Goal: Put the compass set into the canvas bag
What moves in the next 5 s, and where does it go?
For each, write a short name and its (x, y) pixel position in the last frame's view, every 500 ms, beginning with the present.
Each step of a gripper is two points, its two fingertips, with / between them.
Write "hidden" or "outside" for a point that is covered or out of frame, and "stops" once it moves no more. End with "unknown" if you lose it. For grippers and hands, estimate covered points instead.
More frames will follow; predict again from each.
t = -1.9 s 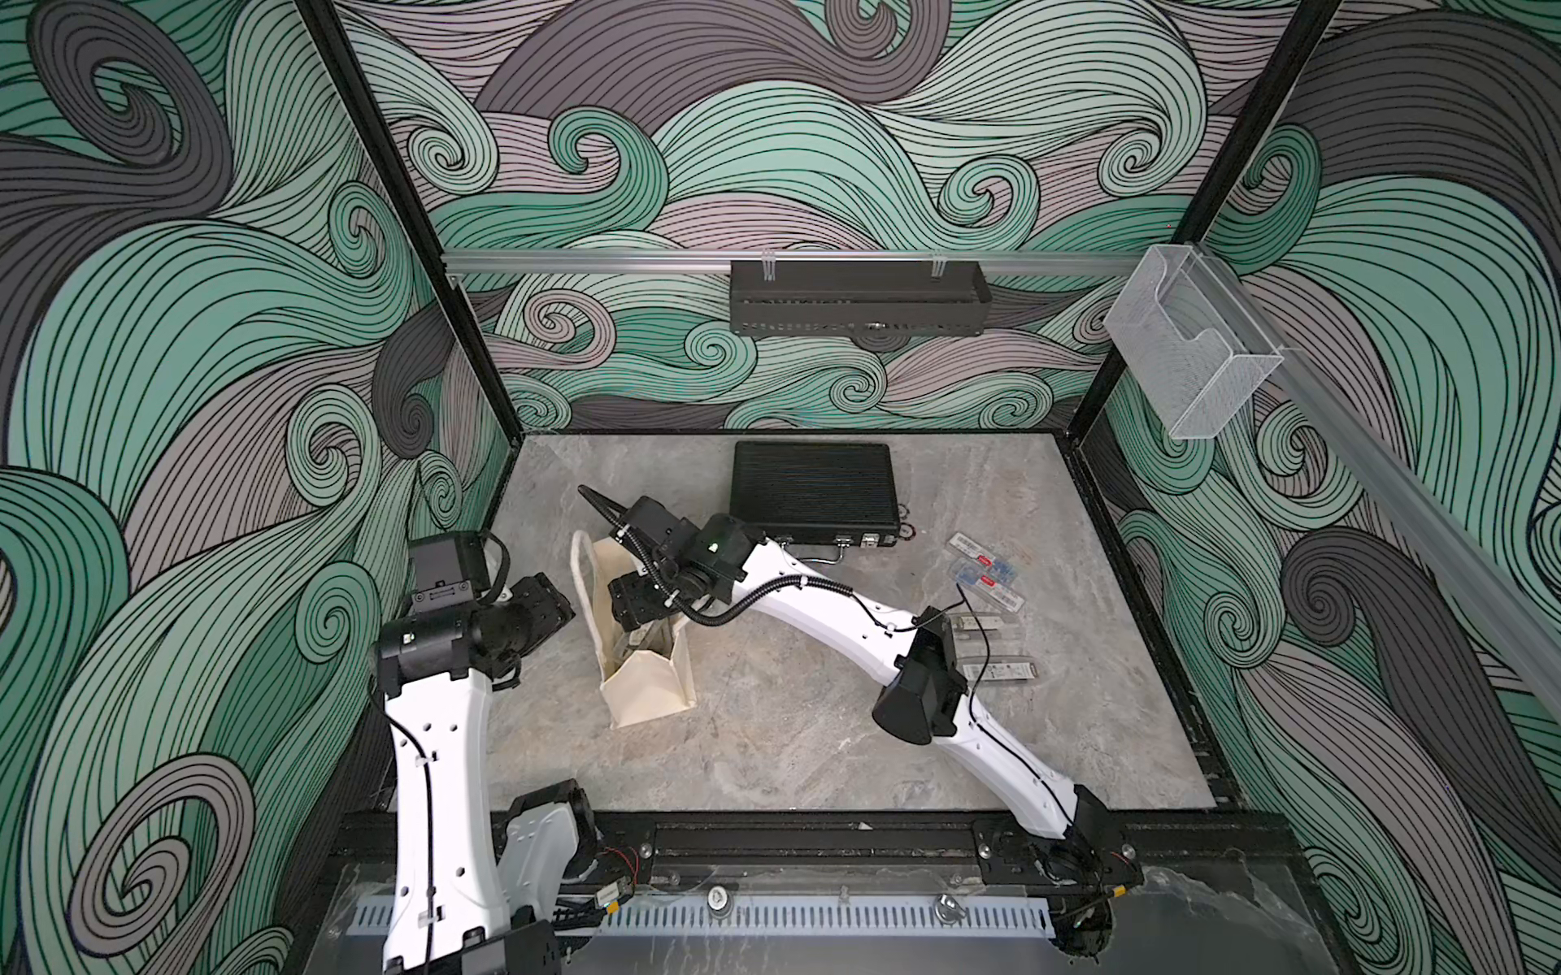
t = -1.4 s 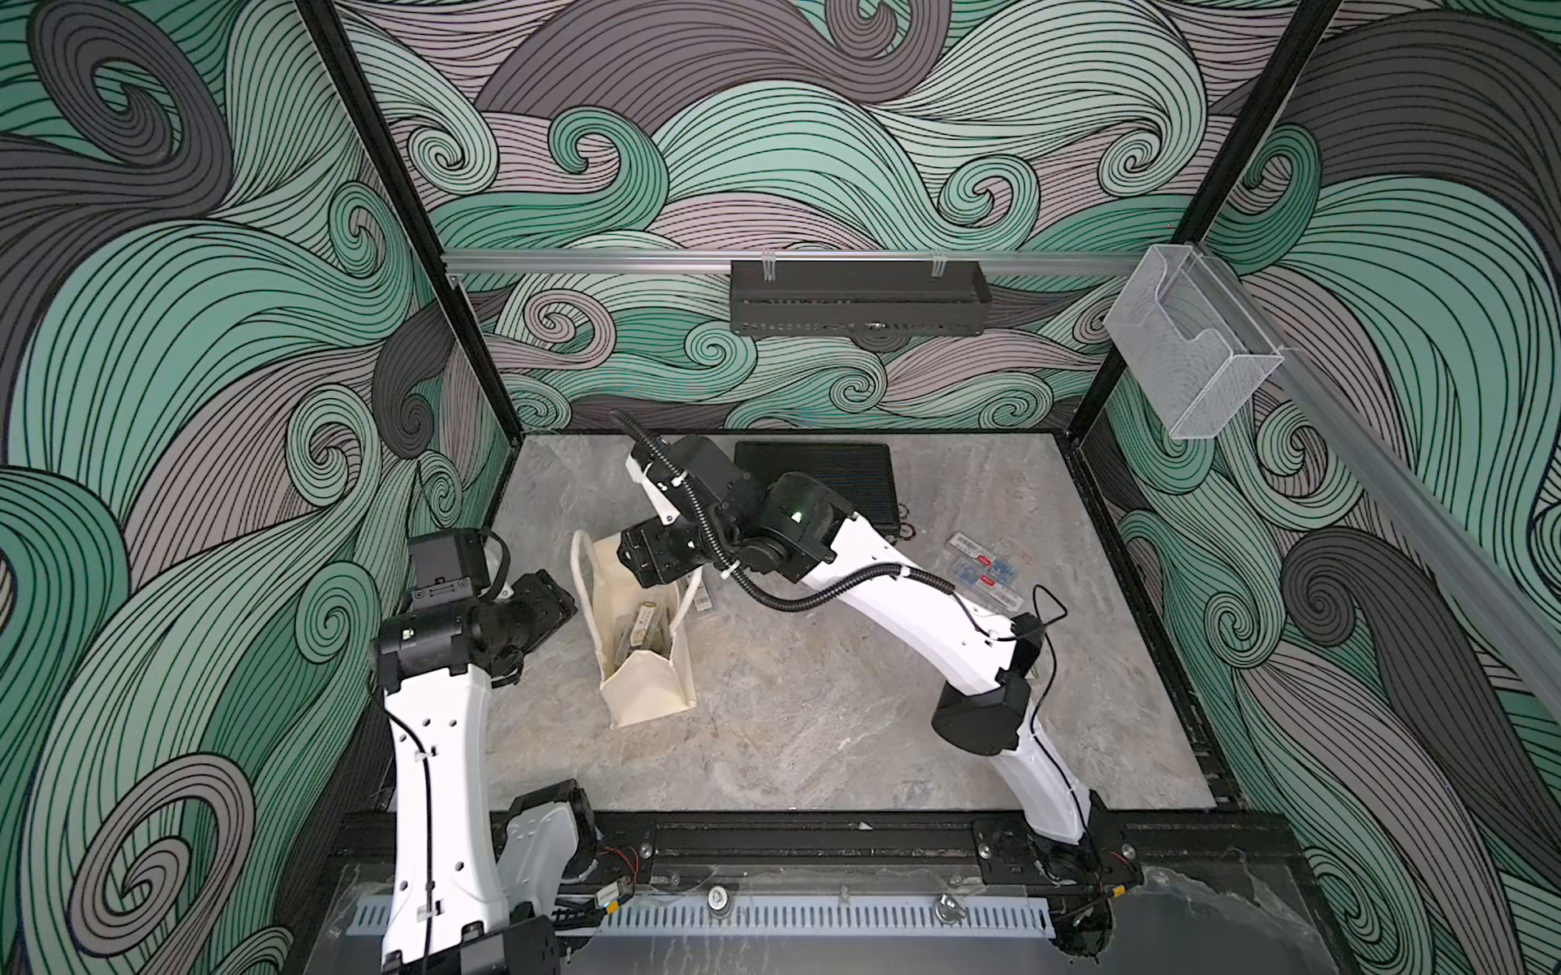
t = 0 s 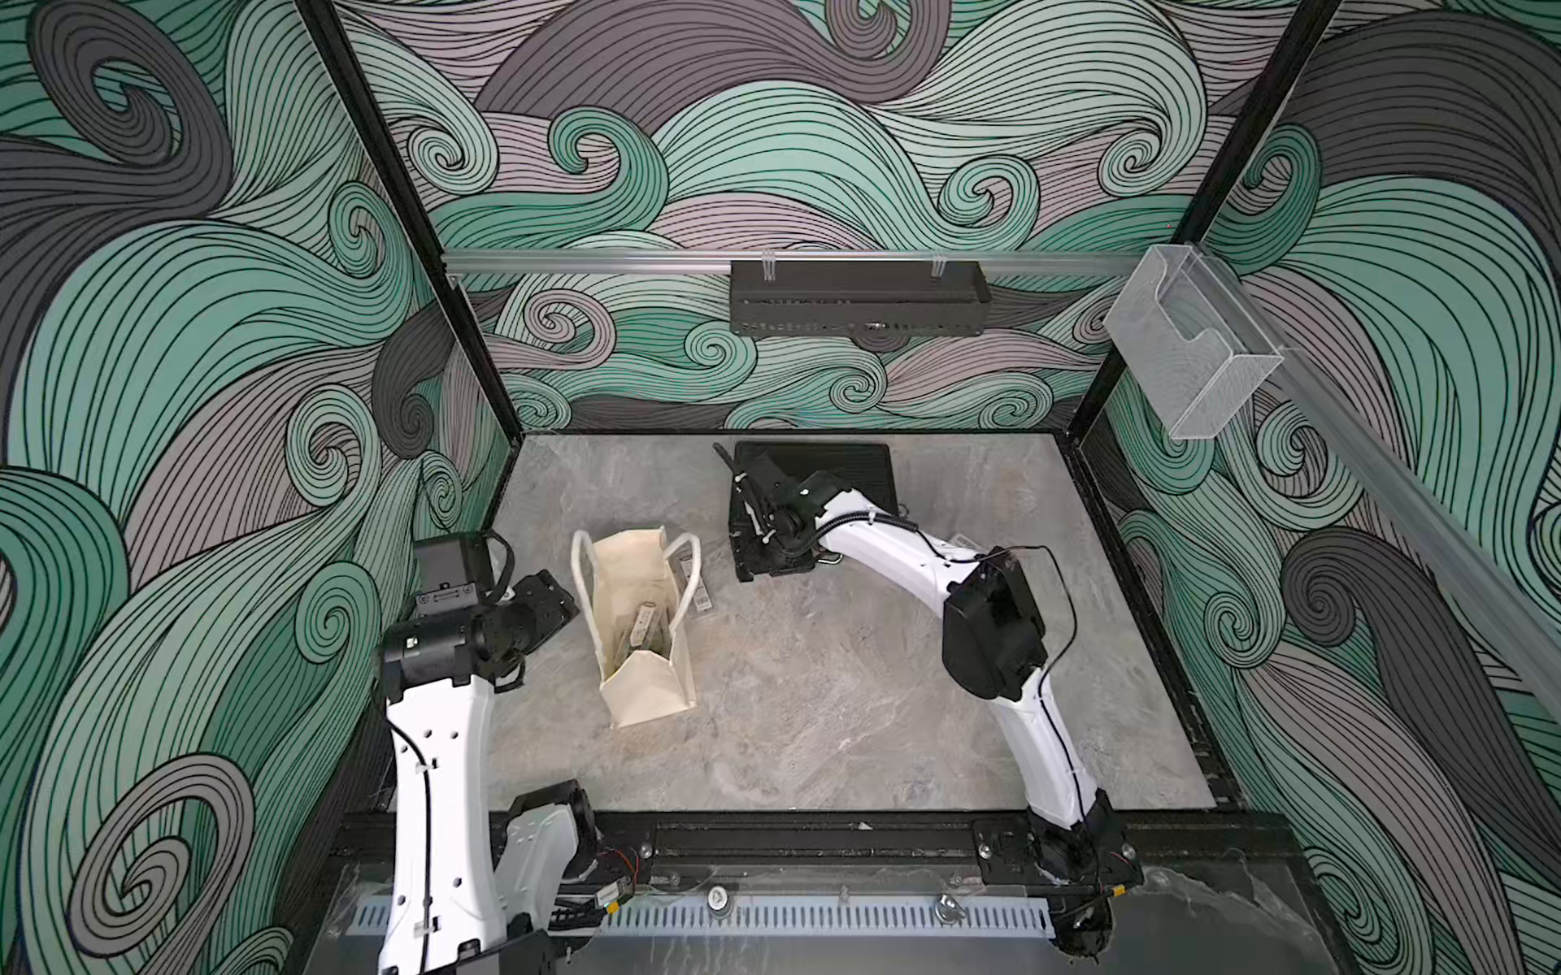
robot's right gripper: (738, 574)/(779, 568) (699, 586)/(741, 576) (693, 596)/(734, 583) (700, 601)/(739, 584) (713, 602)/(749, 582) (698, 614)/(735, 589) (690, 608)/(726, 583) (698, 600)/(729, 580) (708, 605)/(735, 585) (695, 601)/(728, 577) (697, 593)/(719, 577)

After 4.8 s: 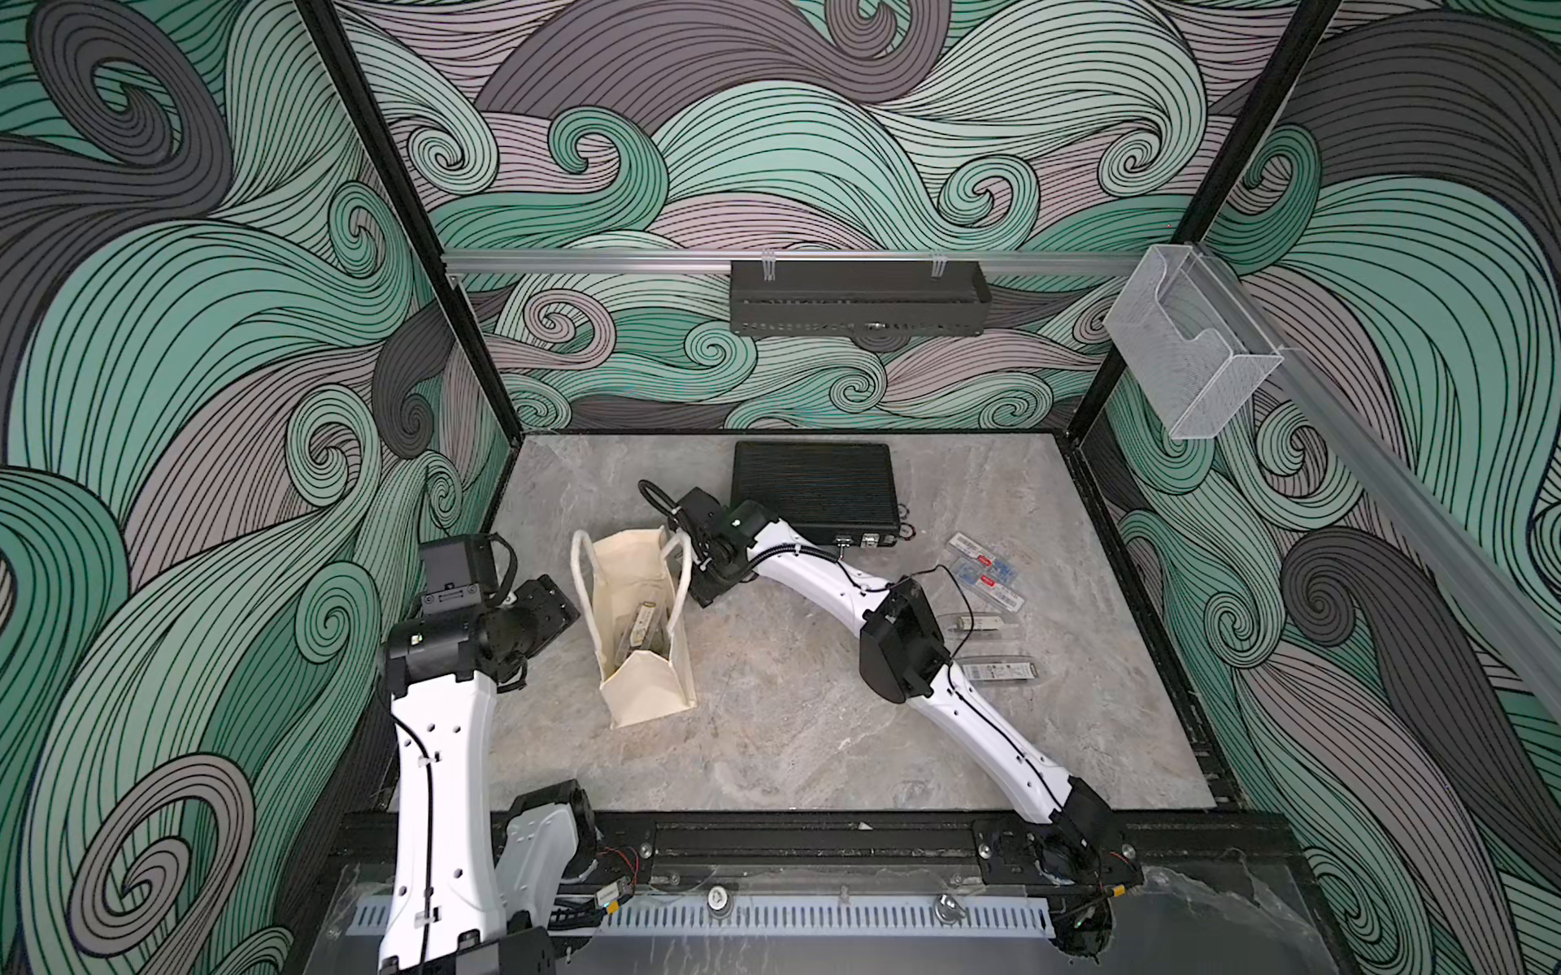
clear compass case: hidden hidden (739, 585) (744, 587) (744, 587) (756, 565) (758, 517) (715, 508) (667, 541) (632, 574) (643, 604)
robot's left gripper: (529, 641)/(571, 604) (530, 641)/(571, 604) (532, 640)/(573, 603) (533, 640)/(574, 603) (534, 640)/(575, 603) (537, 642)/(578, 605) (546, 636)/(584, 599) (515, 591)/(555, 551) (545, 581)/(581, 543) (546, 579)/(582, 542) (543, 595)/(580, 557)
robot's right gripper: (695, 595)/(720, 576) (706, 598)/(726, 583) (742, 616)/(761, 599) (731, 609)/(758, 585) (736, 608)/(761, 587) (744, 601)/(764, 586) (766, 514)/(791, 504) (683, 524)/(711, 510) (630, 565)/(658, 550) (611, 585)/(640, 573) (622, 598)/(656, 585)

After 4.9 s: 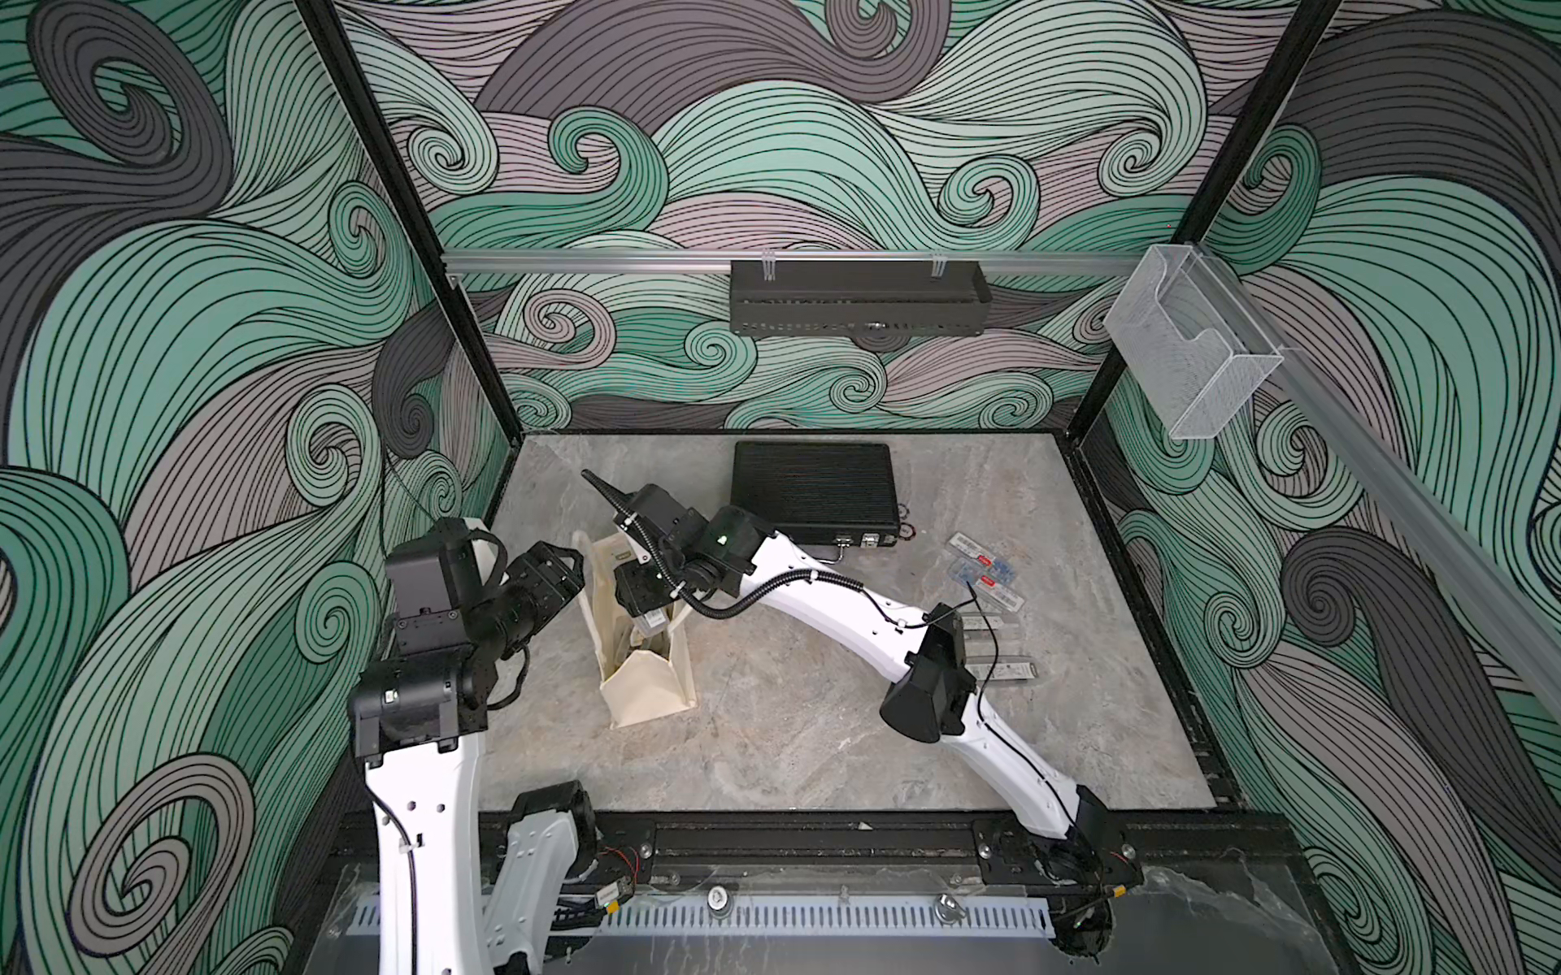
cream canvas bag: (639, 626) (639, 626) (640, 626) (641, 626) (644, 626) (644, 626) (666, 626) (713, 622) stops
clear compass case: (644, 629) (639, 631) (638, 631) (637, 631) (637, 631) (637, 631) (657, 631) (699, 629) stops
clear compass case: (644, 600) (641, 624) (645, 625) (649, 626) (649, 626) (649, 626) (671, 626) (716, 624) stops
robot's left gripper: (544, 592)/(580, 555) (542, 600)/(580, 563) (549, 598)/(589, 562) (626, 590)/(674, 571) (656, 564)/(705, 550) (664, 562)/(709, 550) (736, 569)/(745, 568) (796, 555)/(808, 555) (748, 527)/(796, 526) (606, 531)/(656, 515) (588, 560)/(636, 540)
robot's right gripper: (620, 596)/(651, 584) (617, 593)/(658, 576) (599, 531)/(639, 510) (789, 480)/(831, 476) (887, 523)/(929, 526) (888, 528)/(930, 531) (914, 542)/(957, 550) (959, 595)/(1008, 611) (985, 609)/(1036, 639) (994, 632)/(1037, 673) (990, 634)/(1029, 679)

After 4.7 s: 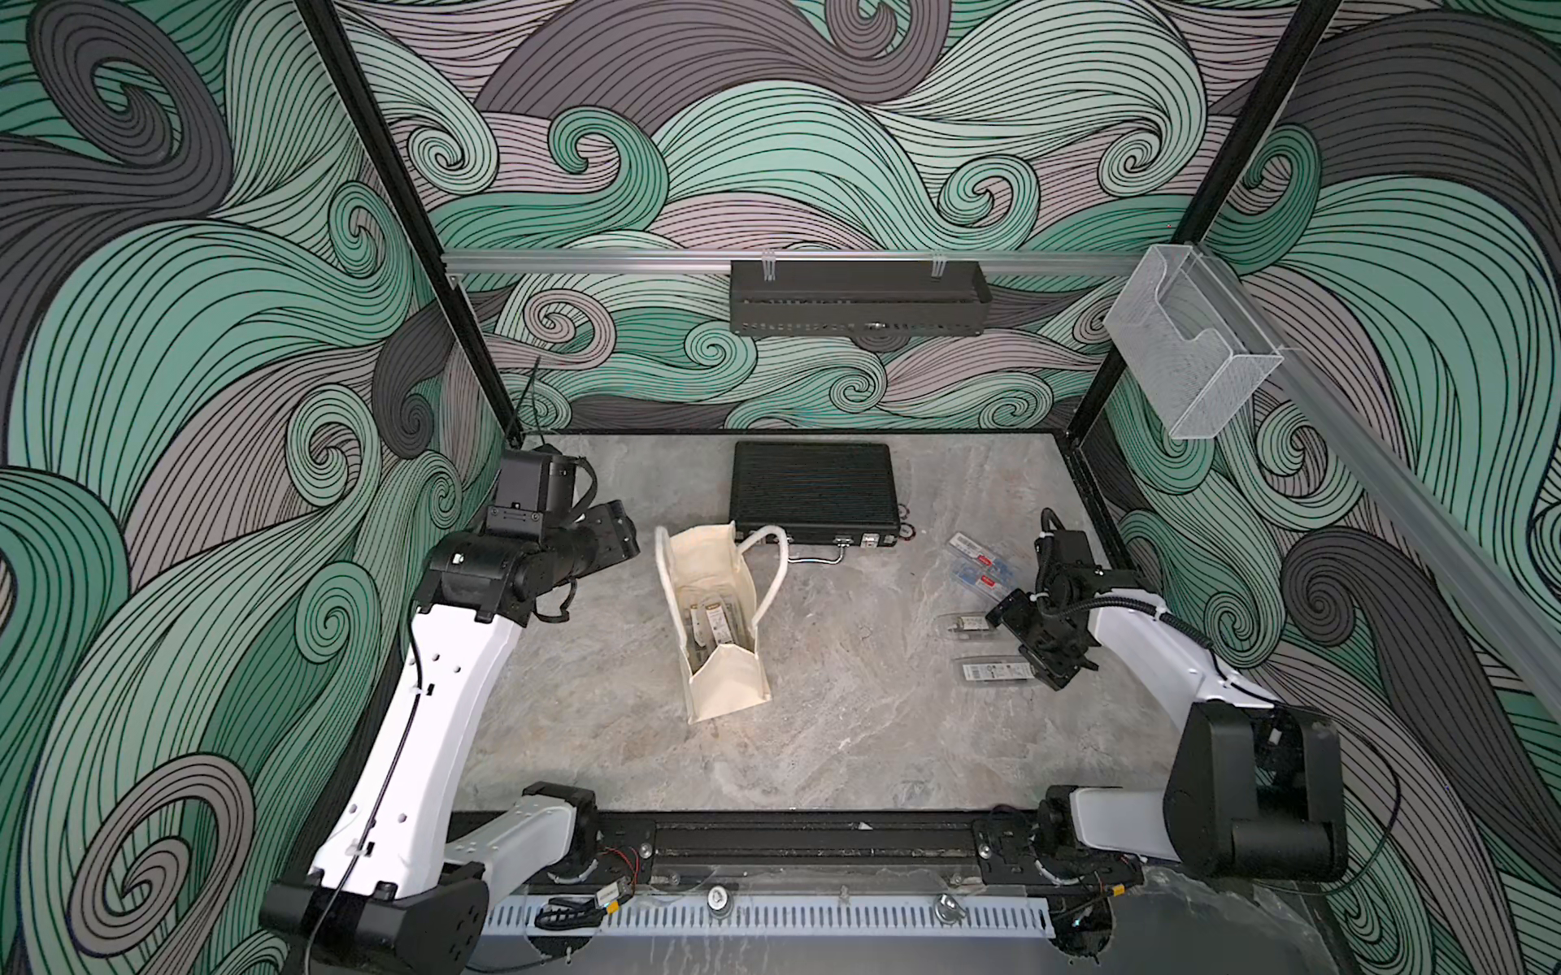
clear compass case: (998, 670) (998, 670) (998, 670) (1000, 673) (1007, 675) (1010, 675) (984, 636) (936, 563) (825, 500) (718, 508) (723, 578)
robot's left gripper: (585, 547)/(634, 528) (589, 564)/(636, 543) (595, 568)/(640, 547) (594, 568)/(639, 547) (594, 568)/(639, 547) (590, 567)/(636, 546) (587, 567)/(633, 546) (563, 576)/(609, 551) (556, 600)/(598, 569) (564, 606)/(606, 575) (565, 610)/(607, 579)
robot's right gripper: (994, 630)/(1036, 673) (989, 641)/(1026, 686) (988, 650)/(1019, 692) (981, 660)/(1010, 693) (986, 670)/(1012, 698) (989, 675)/(1012, 697) (984, 664)/(1009, 684) (912, 560)/(940, 570) (812, 496)/(842, 495) (704, 525)/(734, 513) (708, 599)/(737, 588)

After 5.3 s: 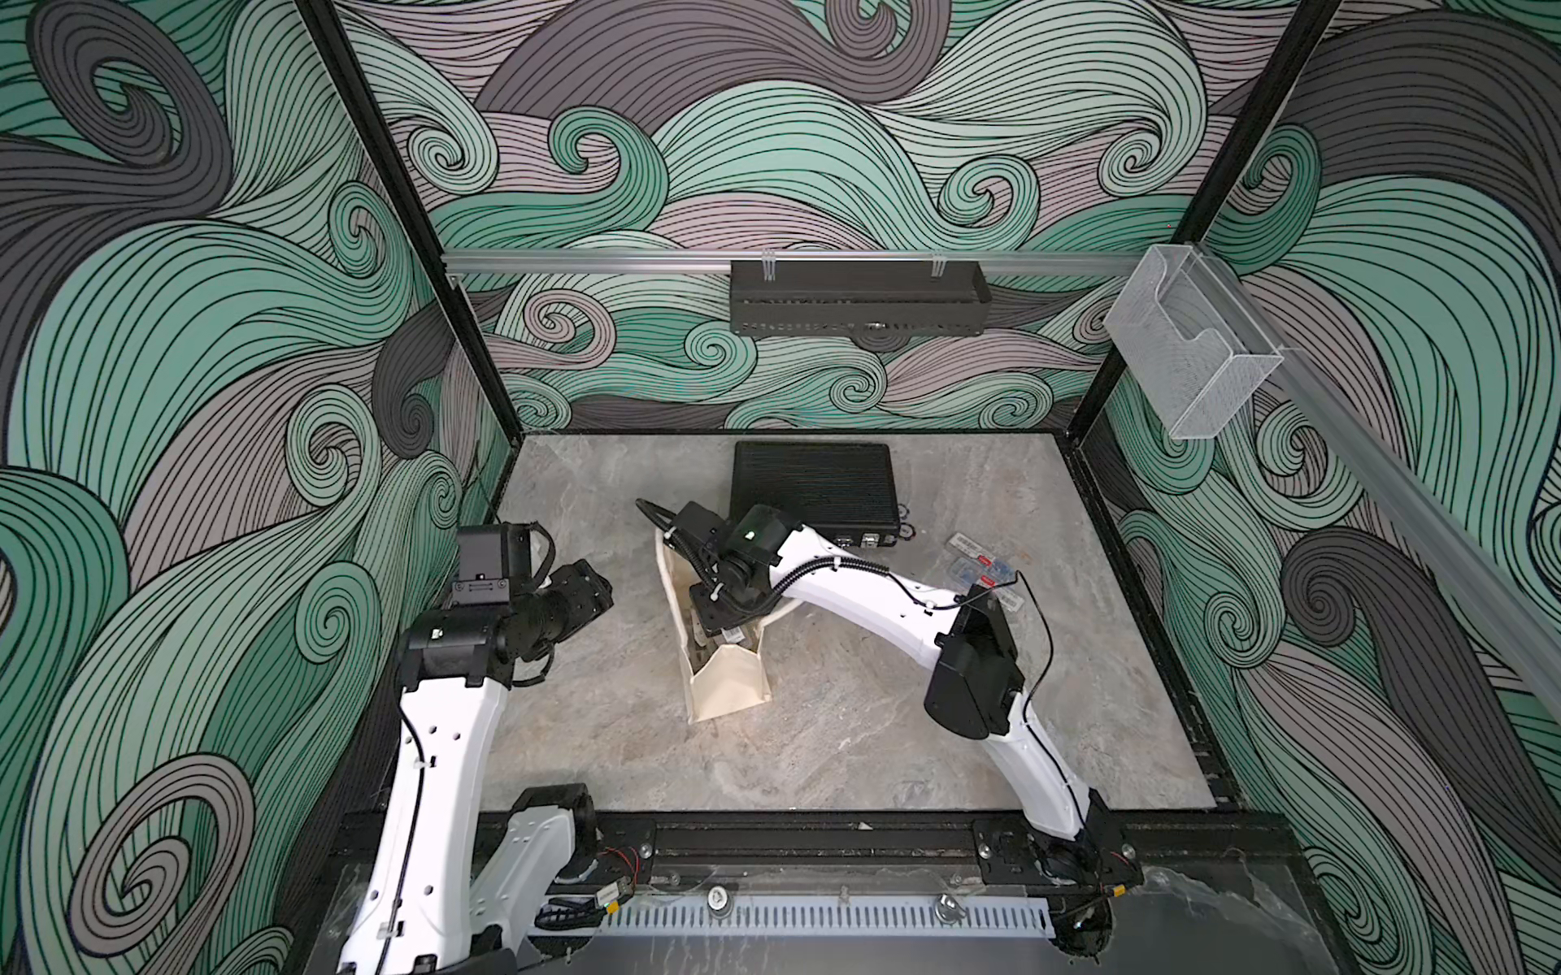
robot's left gripper: (567, 616)/(608, 586) (567, 616)/(608, 586) (568, 611)/(609, 581) (570, 598)/(610, 568) (587, 590)/(626, 561) stops
robot's right gripper: (709, 624)/(740, 612) (706, 632)/(740, 619) (693, 599)/(740, 579) (736, 521)/(789, 501) (946, 518)/(1009, 523) (964, 582)/(1022, 602) (967, 586)/(1019, 616) (967, 606)/(1010, 645) (962, 619)/(997, 651) (959, 630)/(986, 654) (955, 635)/(978, 655)

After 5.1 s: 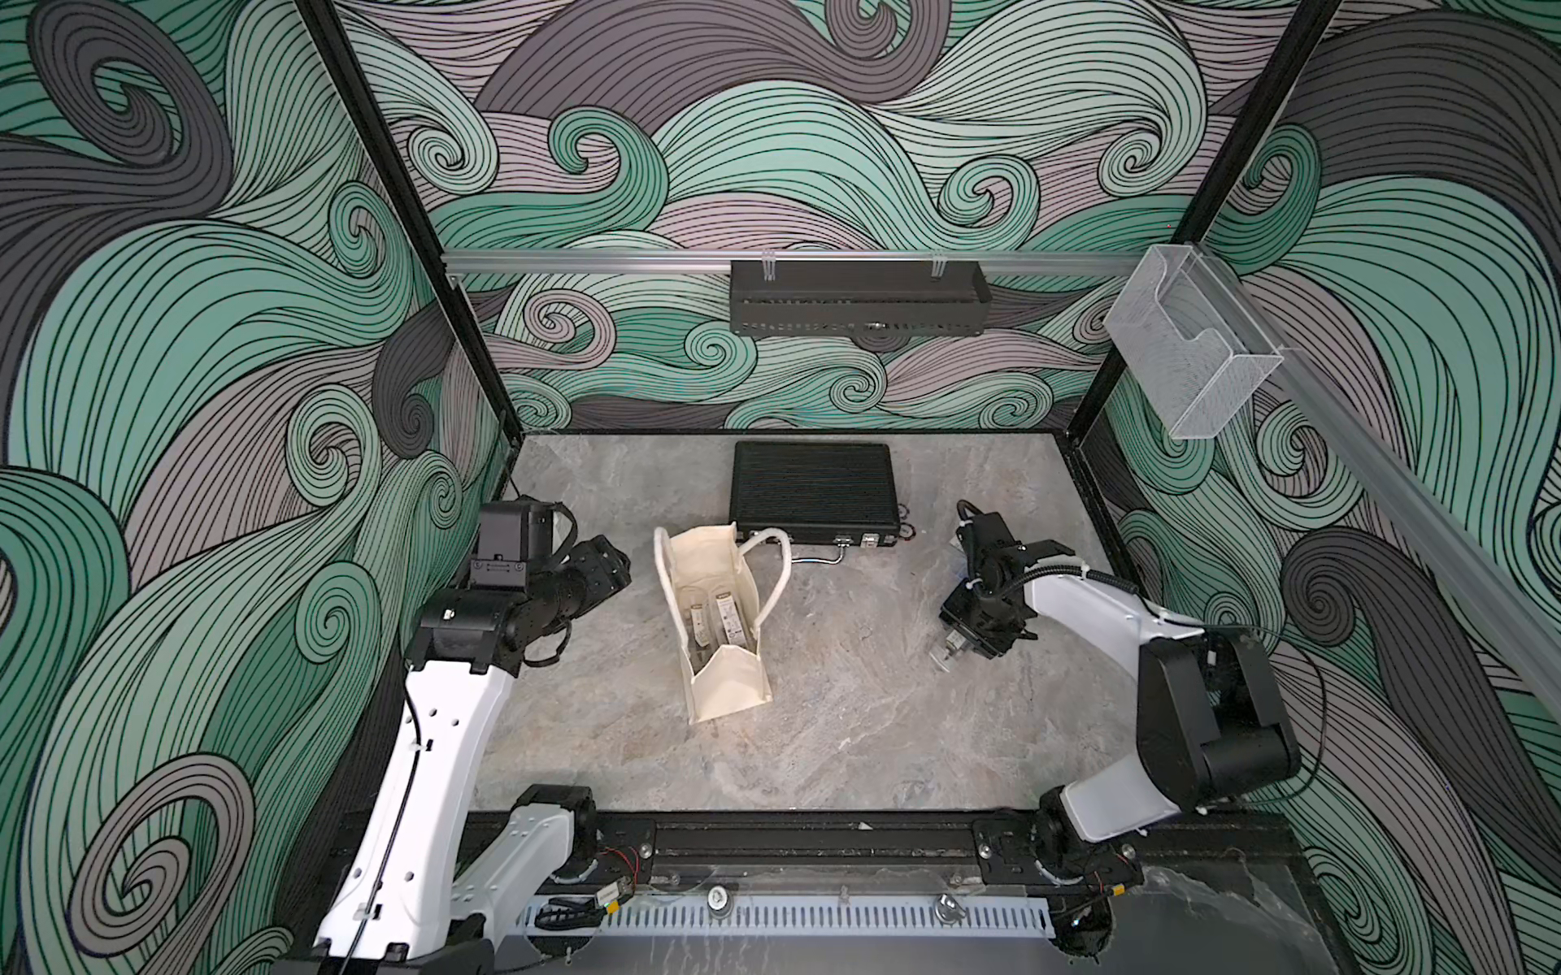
clear compass case: (966, 634) (887, 542) (779, 503) (719, 566) (718, 606) stops
robot's right gripper: (948, 628)/(972, 648) (908, 539)/(935, 552) (754, 491)/(785, 486) (704, 585)/(732, 574) (700, 596)/(743, 579) (733, 529)/(784, 511) (924, 508)/(984, 512) (981, 576)/(1034, 606) (977, 572)/(1019, 611) (971, 550)/(1017, 580) (961, 581)/(1008, 587)

